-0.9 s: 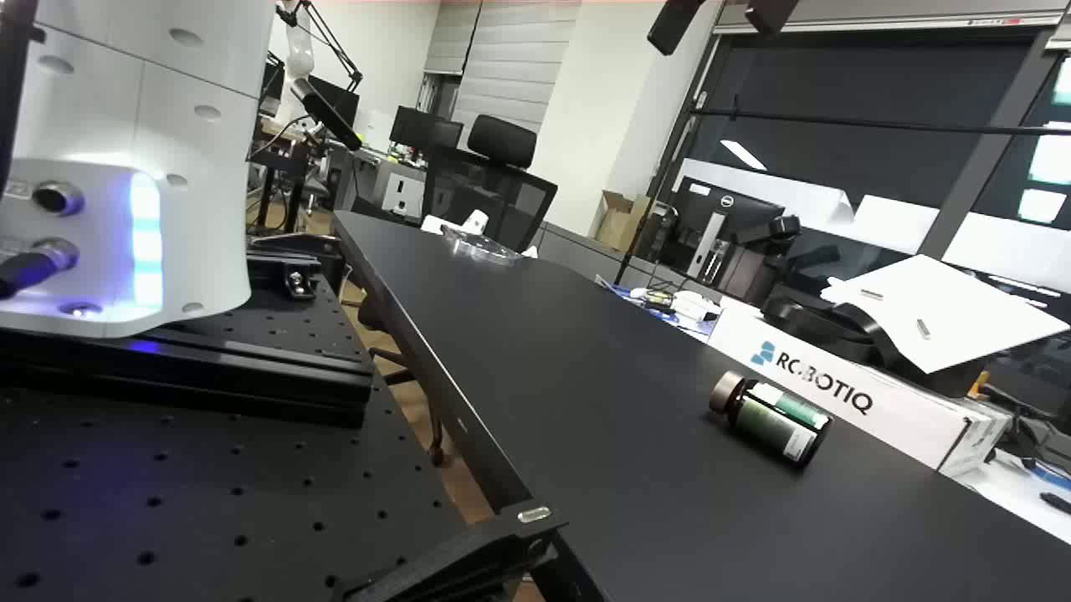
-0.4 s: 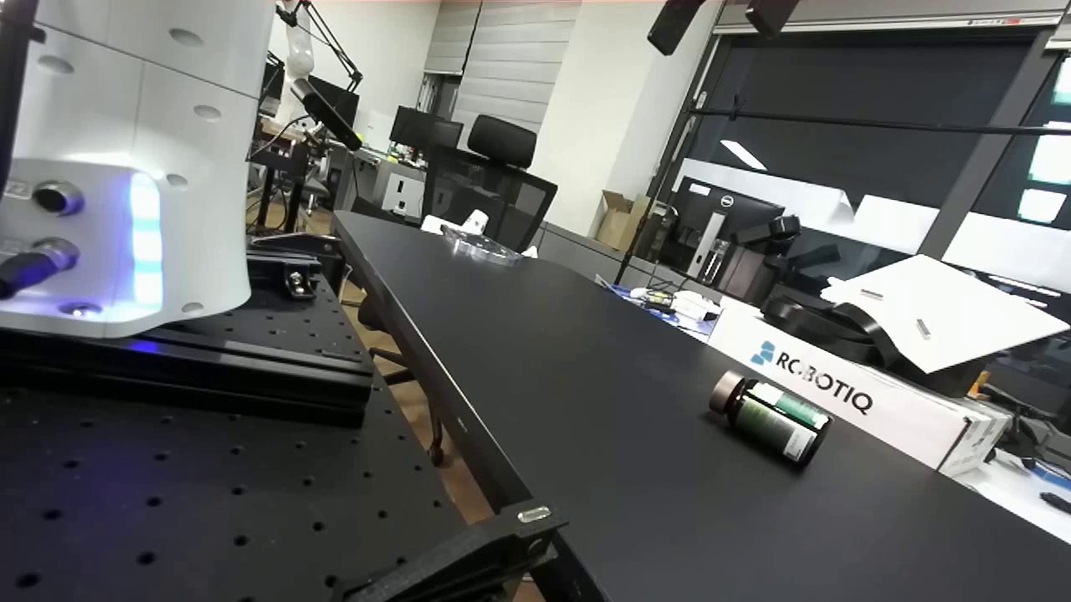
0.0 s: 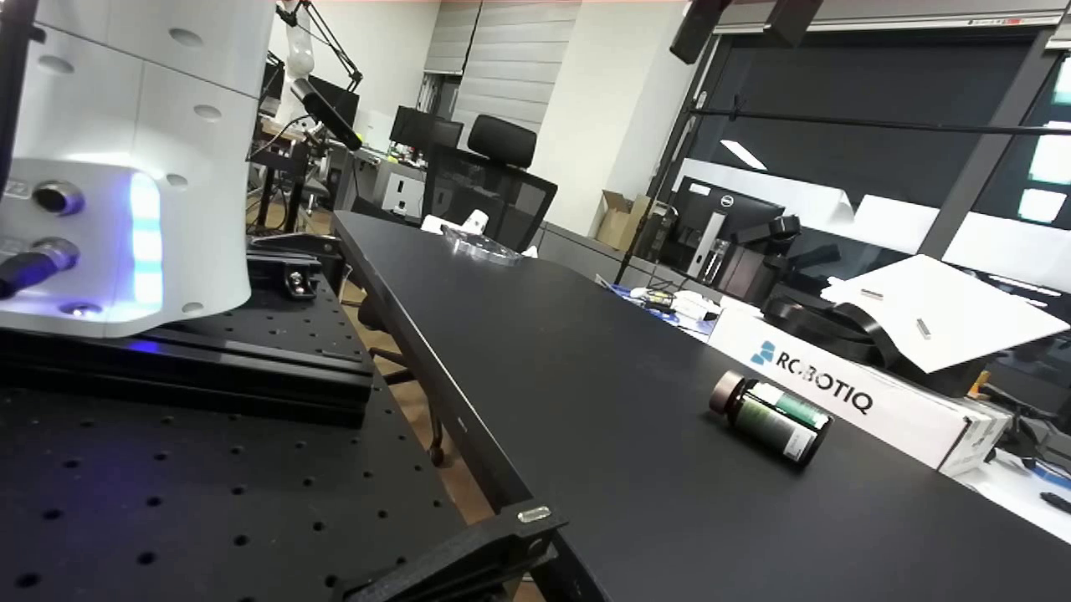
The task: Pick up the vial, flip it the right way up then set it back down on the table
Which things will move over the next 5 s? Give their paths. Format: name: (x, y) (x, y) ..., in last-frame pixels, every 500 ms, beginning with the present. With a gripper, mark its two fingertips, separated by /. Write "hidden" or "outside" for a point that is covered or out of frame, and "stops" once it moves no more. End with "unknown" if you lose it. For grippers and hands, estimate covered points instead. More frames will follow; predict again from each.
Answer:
dark vial with green label: (771, 418) (771, 418) (771, 418) (771, 418) (771, 418) (771, 418) (771, 418) (771, 418) (770, 418) (736, 392) (685, 305)
gripper: (773, 42)/(686, 57) (835, 128)/(782, 128) (899, 217)/(870, 211) (912, 280)/(911, 277) (831, 333)/(842, 334) (813, 369)/(824, 365) (793, 393)/(800, 382) (781, 412)/(785, 395) (767, 422)/(772, 405) (734, 408)/(738, 397) (675, 306)/(675, 297)

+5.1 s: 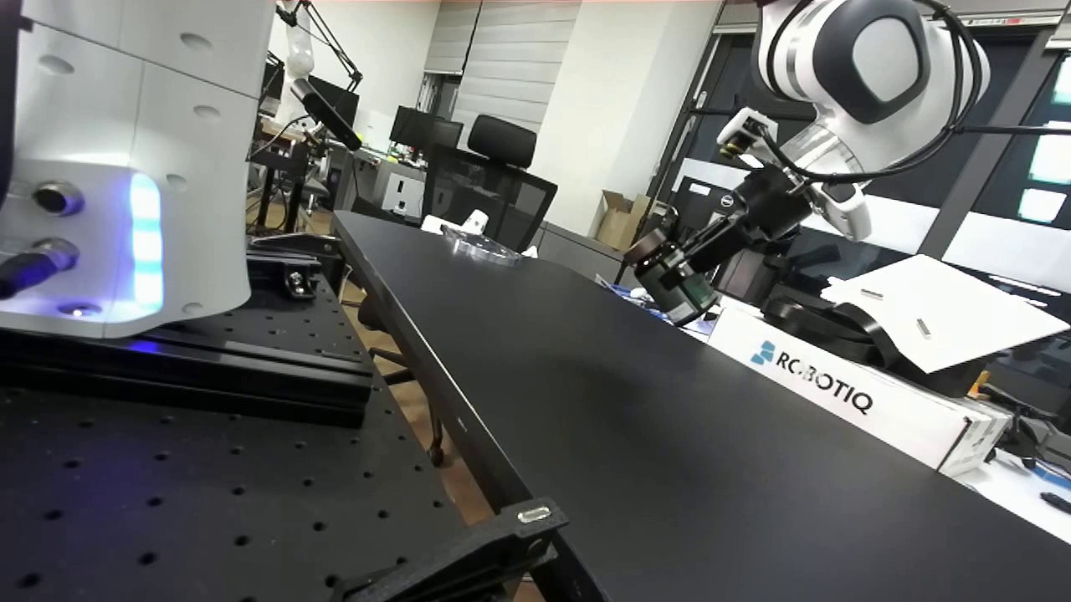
dark vial with green label: (671, 278) (626, 247) (626, 260) (637, 284) (646, 304) (645, 304) (640, 305) (631, 314) (629, 322) (631, 331) (634, 340)
gripper: (662, 282)/(663, 273) (616, 244)/(620, 238) (607, 265)/(619, 262) (627, 298)/(642, 295) (634, 302)/(648, 299) (634, 302)/(648, 299) (627, 301)/(641, 296) (617, 307)/(633, 301) (616, 324)/(632, 317) (618, 330)/(638, 321) (633, 297)/(654, 288)

